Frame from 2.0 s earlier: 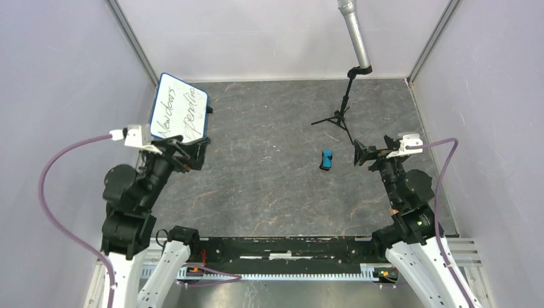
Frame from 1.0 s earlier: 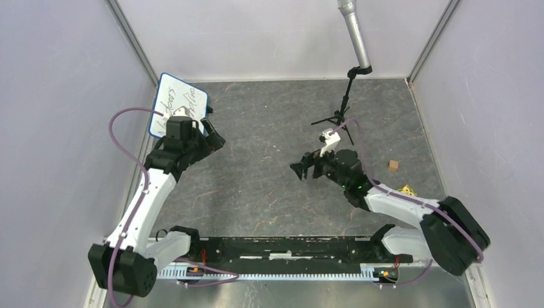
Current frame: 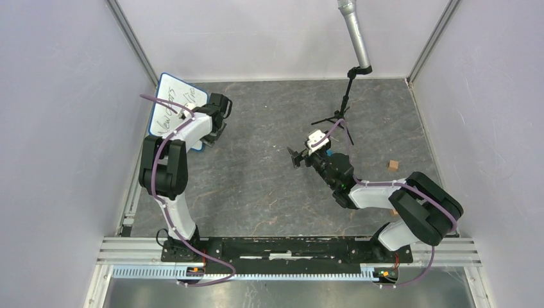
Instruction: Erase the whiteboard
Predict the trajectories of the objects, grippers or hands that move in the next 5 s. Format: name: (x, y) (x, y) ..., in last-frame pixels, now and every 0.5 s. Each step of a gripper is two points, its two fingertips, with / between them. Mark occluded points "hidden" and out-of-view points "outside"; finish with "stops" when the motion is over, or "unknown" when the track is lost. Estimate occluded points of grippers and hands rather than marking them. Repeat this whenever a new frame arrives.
blue-framed whiteboard: (178, 111) (178, 111) (178, 112) (184, 118) (202, 127) (212, 130) (212, 130) (212, 130) (212, 130) (216, 141) (222, 156)
robot's left gripper: (209, 142)/(216, 130) (204, 148)/(210, 137) (206, 143)/(207, 140) (209, 153)/(211, 150) (226, 165)/(228, 163) (240, 178)/(255, 162) (217, 155)/(237, 140) (183, 129)/(210, 122) (186, 129)/(215, 127) (179, 129)/(208, 125) (180, 129)/(209, 125)
robot's right gripper: (288, 147)/(309, 132) (288, 147)/(309, 133) (288, 148)/(309, 134) (289, 149)/(309, 135) (288, 149)/(309, 135) (287, 149)/(308, 135) (262, 155)/(279, 140) (232, 164)/(244, 148) (228, 168)/(236, 158) (229, 167)/(231, 164) (246, 184)/(246, 181)

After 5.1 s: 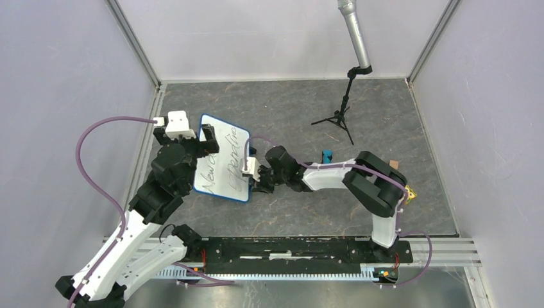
blue-framed whiteboard: (223, 159) (234, 164) stops
small blue eraser: (326, 160) (326, 160) hidden hidden (326, 160) (326, 160) (326, 160) (296, 141) (258, 125) (234, 131) (231, 136)
robot's left gripper: (183, 129)/(212, 126) (183, 129)/(213, 127) (185, 129)/(214, 128) (187, 128)/(216, 128) (185, 128)/(214, 128) (187, 128)/(216, 128) (187, 128)/(216, 128) (196, 129)/(224, 130) (186, 136)/(208, 127) (203, 140)/(215, 135) (210, 142)/(214, 140)
robot's right gripper: (252, 188)/(252, 185) (263, 195)/(263, 192) (279, 190)/(289, 170) (308, 154)/(333, 150) (319, 151)/(343, 150) (321, 158)/(337, 158) (325, 158)/(331, 158) (305, 147)/(309, 146) (249, 126)/(252, 123) (231, 133)/(234, 130) (230, 138)/(233, 135)

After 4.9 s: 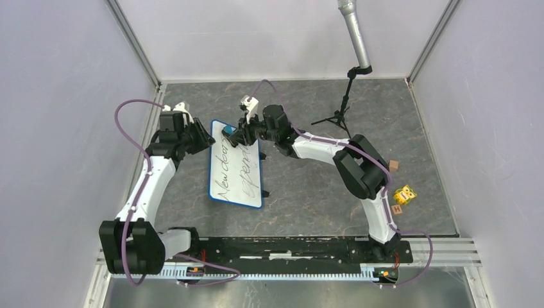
small blue eraser: (231, 135) (228, 137) (224, 143) (232, 135) (230, 142) (230, 140) (227, 136) (225, 137) (226, 146) (234, 146) (223, 142)
robot's left gripper: (207, 143)/(214, 140) (212, 141)/(214, 141) (212, 141)/(214, 141) (212, 141)/(214, 140) (212, 141)/(214, 140) (196, 141)/(211, 130) (207, 129)/(210, 126) (210, 126)/(210, 126) stops
robot's right gripper: (230, 137)/(233, 134) (227, 139)/(229, 136) (223, 146)/(225, 143) (230, 136)/(233, 134) (229, 140)/(232, 137) (235, 140)/(237, 137) (225, 137)/(228, 135) (224, 141)/(226, 137) (223, 150)/(225, 146) (236, 147)/(239, 144) (225, 142)/(227, 139)

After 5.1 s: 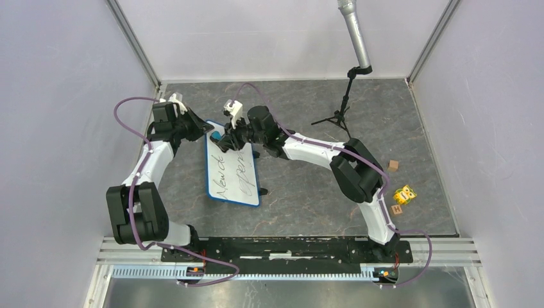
small blue eraser: (218, 141) (220, 150) (224, 152) (218, 159) (230, 158) (220, 158) (214, 162) (220, 166) (224, 167) (224, 178) (233, 182)
robot's left gripper: (212, 127)/(213, 127) (211, 129)/(212, 129) (212, 129)/(212, 128) (211, 132)/(212, 131) (212, 130)/(212, 130) (210, 131)/(211, 131) (210, 132)/(211, 131) (210, 132)/(211, 131) (208, 131)/(209, 131) (209, 134)/(209, 133) (203, 137)/(213, 130)
robot's right gripper: (220, 142)/(222, 138) (219, 156)/(221, 152) (229, 150)/(231, 147) (216, 163)/(217, 159) (235, 158)/(237, 155) (220, 160)/(222, 156) (214, 165)/(216, 161) (223, 167)/(225, 163) (224, 163)/(227, 159) (222, 183)/(223, 178) (232, 185)/(234, 181)

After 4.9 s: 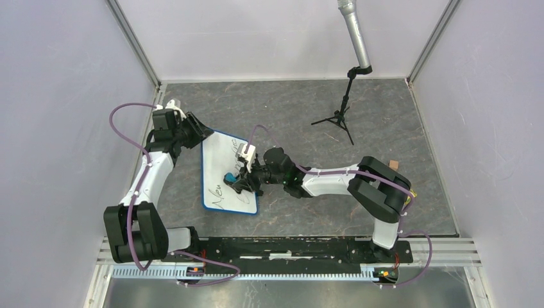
small blue eraser: (233, 182) (231, 183) (231, 183) (219, 183) (219, 186) (210, 191) (225, 191) (223, 196) (221, 206) (227, 203) (248, 197)
robot's left gripper: (205, 136)/(212, 130) (189, 148)/(207, 136) (201, 159)/(206, 156) (205, 156)/(206, 156) stops
robot's right gripper: (233, 184)/(234, 180) (231, 185)/(233, 181) (231, 185)/(233, 181) (219, 185)/(221, 181) (220, 187)/(222, 184) (210, 193)/(212, 189) (226, 193)/(228, 189) (216, 202)/(218, 197) (227, 206)/(229, 201) (219, 208)/(221, 203) (249, 198)/(252, 194)

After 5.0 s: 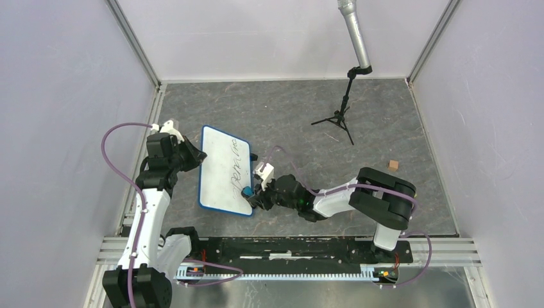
small blue eraser: (250, 197) (227, 193) (240, 185) (236, 181) (240, 178) (225, 172) (244, 172) (237, 165) (236, 158) (239, 157) (224, 151)
robot's right gripper: (249, 198)/(251, 194) (228, 193)/(230, 189) (245, 187)/(247, 185) (219, 182)/(221, 179) (241, 177)/(243, 175) (229, 173)/(231, 171) (235, 169)/(238, 167) (234, 165)/(236, 163) (228, 158)/(230, 156) (244, 158)/(246, 157) (220, 150)/(222, 148)

